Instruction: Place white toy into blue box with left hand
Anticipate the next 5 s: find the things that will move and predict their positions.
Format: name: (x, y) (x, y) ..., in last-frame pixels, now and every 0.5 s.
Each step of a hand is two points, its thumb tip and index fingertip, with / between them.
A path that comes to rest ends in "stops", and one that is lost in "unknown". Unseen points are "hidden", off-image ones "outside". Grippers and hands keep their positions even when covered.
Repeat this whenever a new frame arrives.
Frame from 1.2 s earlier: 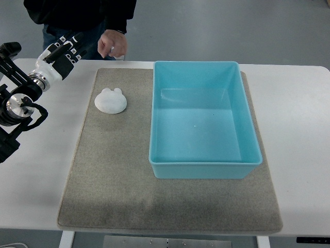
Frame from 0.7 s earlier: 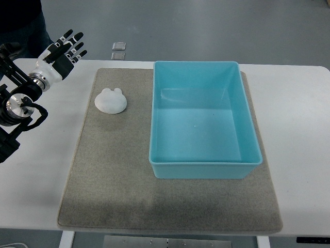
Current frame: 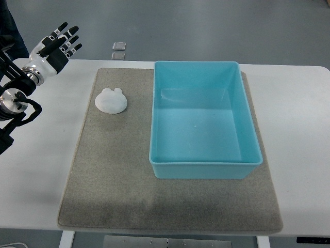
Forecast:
white plush toy: (110, 101) (110, 101) (110, 101) (110, 101) (110, 101) (110, 101) (110, 101) (110, 101) (110, 102) (110, 101) (116, 85)
black and white robot hand: (77, 28)/(67, 23) (84, 33)/(73, 22) (90, 47)/(78, 19) (93, 52)/(87, 19) (98, 76)/(102, 41) (103, 100)/(117, 63) (104, 112)/(122, 78) (103, 114)/(120, 86) (104, 116)/(119, 92) (106, 110)/(117, 93) (115, 89)/(122, 75)

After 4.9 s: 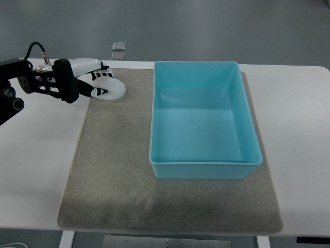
white plush toy: (109, 87) (153, 74) (184, 111) (182, 134) (189, 135) stops
black and white robot hand: (108, 91)/(113, 77) (152, 80)/(162, 65) (181, 116)/(195, 103) (177, 138)/(192, 123) (174, 127)/(199, 95) (168, 66)/(175, 12) (125, 20)/(111, 1) (98, 19)/(84, 10) (80, 29)/(67, 22) (86, 34)/(75, 27) (88, 34)/(78, 27)

